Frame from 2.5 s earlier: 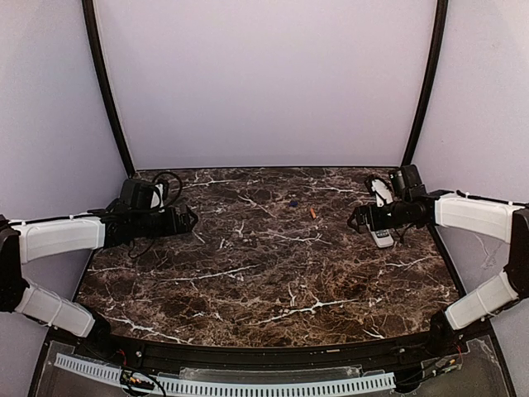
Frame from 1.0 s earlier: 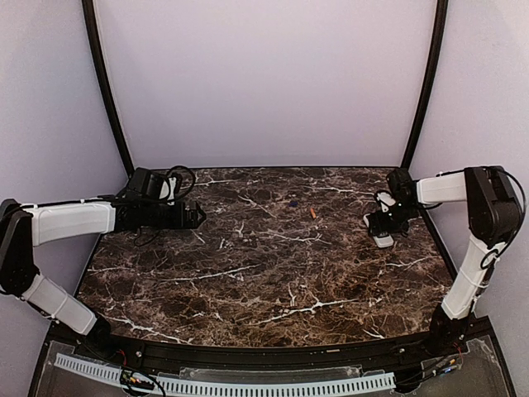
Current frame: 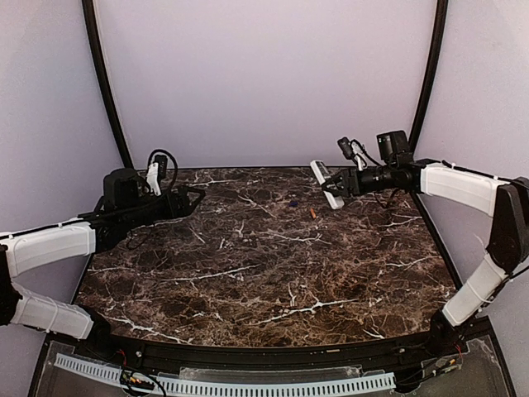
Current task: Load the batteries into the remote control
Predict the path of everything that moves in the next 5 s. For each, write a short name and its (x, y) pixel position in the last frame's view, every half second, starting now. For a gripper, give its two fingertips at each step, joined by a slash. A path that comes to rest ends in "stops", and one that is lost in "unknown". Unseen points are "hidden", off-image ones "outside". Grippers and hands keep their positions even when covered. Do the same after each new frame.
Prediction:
white remote control: (327, 184) (311, 160) (293, 162) (283, 163) (279, 163) (273, 169) (271, 174) (272, 181) (277, 184) (289, 191) (285, 196)
small white battery cover: hidden hidden (297, 189) (289, 189) (285, 187) (277, 192) (271, 195) (269, 200) (272, 204) (281, 212) (276, 217)
left gripper: (204, 194)/(205, 191) (243, 198)/(243, 194) (285, 205)/(273, 192) (294, 201)/(279, 189) (296, 196)/(283, 189) (288, 201)/(278, 195) (281, 204)/(273, 199) (280, 210)/(273, 205) (277, 212)/(272, 207) (271, 215)/(269, 211) (270, 219)/(268, 215)
right gripper: (322, 186)/(326, 183) (310, 163)/(313, 160) (294, 166)/(297, 163) (285, 170)/(289, 166) (282, 170)/(285, 167) (280, 159)/(282, 155) (275, 165)/(278, 162) (270, 175)/(274, 172) (276, 179)/(280, 176) (290, 185)/(293, 182) (286, 190)/(290, 187)

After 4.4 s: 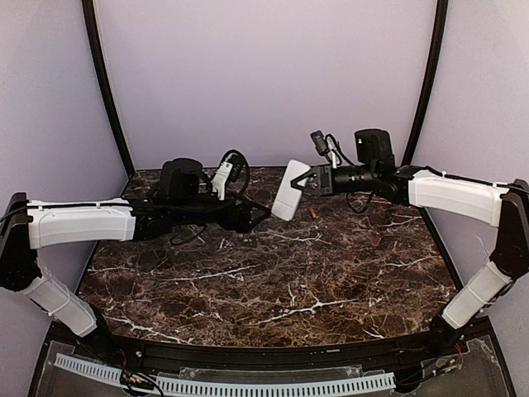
white remote control: (290, 190) (286, 195) (280, 198) (278, 197) (283, 190) (282, 189) (284, 188) (287, 185) stops
small white battery cover: (283, 211) (277, 216) (270, 220) (268, 218) (272, 210) (271, 210) (272, 208) (275, 205) stops
left gripper: (271, 214)/(269, 210) (270, 218)/(268, 214) (273, 215)/(270, 212) (274, 213)/(272, 210) (274, 215)/(273, 212) (273, 205)/(272, 203) stops
right gripper: (291, 184)/(294, 181) (287, 188)/(291, 185) (281, 192)/(284, 189) (279, 190)/(282, 188) (285, 184)/(288, 182) (284, 183)/(287, 181) (286, 182)/(289, 179) (290, 179)/(294, 177) stops

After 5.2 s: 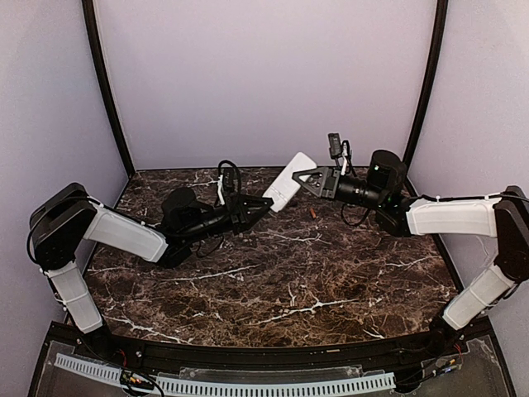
white remote control: (289, 182) (291, 181) (293, 184) (305, 186) (314, 192) (315, 195) (315, 197) (319, 202) (323, 209) (323, 211) (318, 212)
small white battery cover: (276, 202) (277, 199) (274, 197) (259, 219) (248, 258) (251, 268) (245, 273) (241, 275) stops
left gripper: (274, 202)/(272, 199) (273, 200)/(271, 198) (272, 197)/(270, 194) (260, 219)/(258, 217) (249, 258)/(247, 255) (251, 266)/(249, 265) (246, 271)/(244, 273) (249, 254)/(248, 254) (263, 234)/(262, 230) (313, 236)/(306, 227) (319, 235)/(310, 226)
right gripper: (293, 176)/(296, 175) (295, 175)/(298, 173) (294, 178)/(298, 176) (306, 180)/(310, 178) (316, 187)/(319, 184) (317, 190)/(320, 187) (317, 191)/(321, 188) (321, 196)/(324, 194) (325, 203)/(328, 200) (324, 205)/(327, 202) (318, 208)/(322, 205)

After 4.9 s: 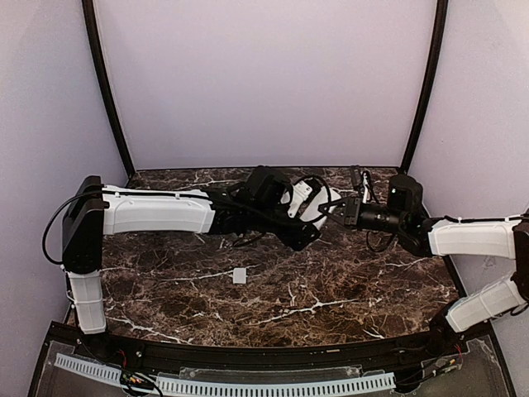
white remote control: (318, 212) (314, 217) (312, 238) (312, 247) (319, 247) (334, 235) (349, 224) (372, 221) (375, 223) stops
left gripper: (320, 235)/(311, 226) (312, 237)/(303, 228) (302, 255)/(294, 242) (300, 261)/(296, 246) (298, 255)/(297, 240) (296, 232)/(297, 222) (293, 209)/(296, 203) (297, 211)/(304, 199) (311, 220)/(317, 208) stops
right gripper: (318, 208)/(322, 205) (319, 208)/(322, 205) (326, 223)/(329, 219) (324, 241)/(326, 235) (329, 247)/(331, 240) (342, 237)/(345, 232) (355, 228)/(359, 224) (376, 224)/(379, 221) (379, 227)/(383, 224) stops

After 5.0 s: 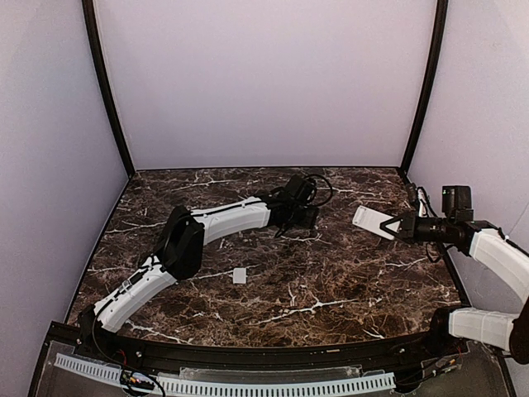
left gripper: (310, 222)/(317, 213) (307, 221)/(314, 212) (306, 219)/(313, 211) (304, 219)/(311, 210) (302, 221)/(309, 212) (299, 226)/(307, 215) (298, 223)/(305, 212) (297, 217)/(303, 207) (297, 215)/(303, 205) (298, 217)/(303, 208) (271, 240)/(275, 235)

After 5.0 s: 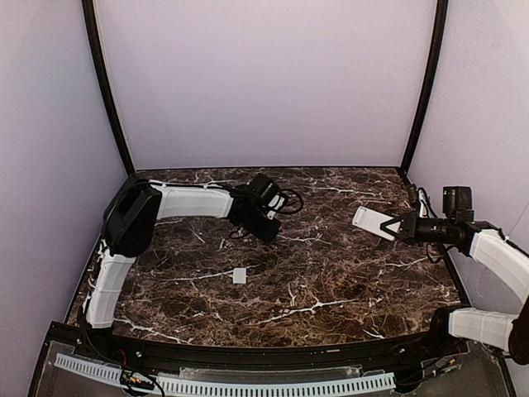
white remote control: (376, 223) (376, 223) (375, 223) (370, 226) (361, 231) (348, 236) (323, 235) (305, 232) (298, 236) (292, 237) (288, 237)
orange battery: hidden hidden hidden hidden hidden (250, 251) (259, 232) (265, 231) (256, 232) (256, 227) (259, 224)
left gripper: (271, 240)/(275, 235) (245, 261)/(250, 257) (243, 262)/(248, 259) (244, 260)/(249, 257) (246, 260)/(251, 257) (250, 250)/(254, 248) (259, 233)/(259, 229) (266, 233)/(265, 230) (257, 238)/(254, 231) (256, 232)/(253, 226) (261, 229)/(257, 224)
right gripper: (380, 227)/(384, 223) (380, 227)/(384, 223) (380, 227)/(383, 224) (375, 230)/(378, 227) (366, 234)/(369, 231) (354, 237)/(357, 234) (331, 237)/(334, 234) (313, 235)/(316, 232) (305, 239)/(308, 236) (299, 241)/(302, 238) (295, 241)/(298, 238)

